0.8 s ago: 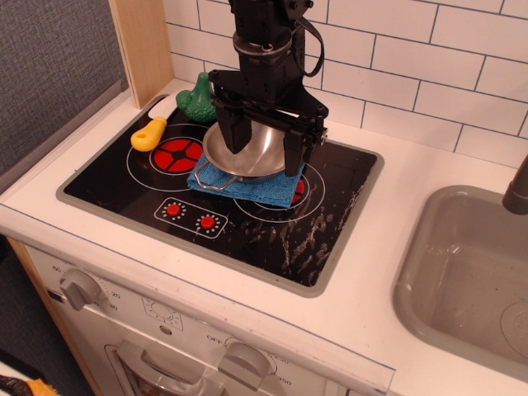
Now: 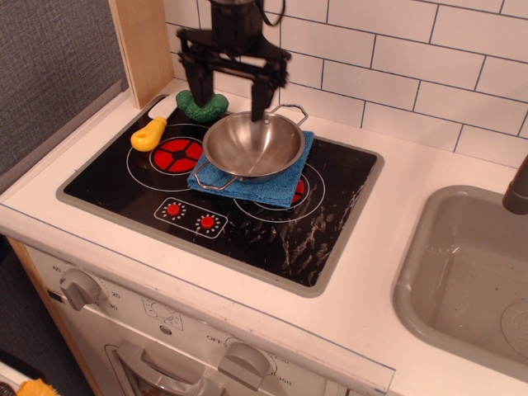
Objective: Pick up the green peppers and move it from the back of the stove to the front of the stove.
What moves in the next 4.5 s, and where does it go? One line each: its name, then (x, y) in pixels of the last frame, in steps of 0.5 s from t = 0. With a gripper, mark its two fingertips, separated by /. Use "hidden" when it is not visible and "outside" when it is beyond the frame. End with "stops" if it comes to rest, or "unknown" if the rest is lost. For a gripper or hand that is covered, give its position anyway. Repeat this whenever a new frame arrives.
green toy vegetable: (202, 101) (202, 101) (202, 101) (200, 101) (201, 105) (231, 59) (269, 134) (307, 209) (309, 238) (305, 250)
black robot gripper: (202, 106)/(257, 120) (174, 80)/(225, 91) (177, 85)/(220, 94) (181, 91)/(212, 98) (188, 97)/(210, 101) (216, 49)/(242, 56) (254, 123)/(280, 133) (291, 197)/(319, 211) (294, 225)/(321, 240) (285, 231)/(323, 248)

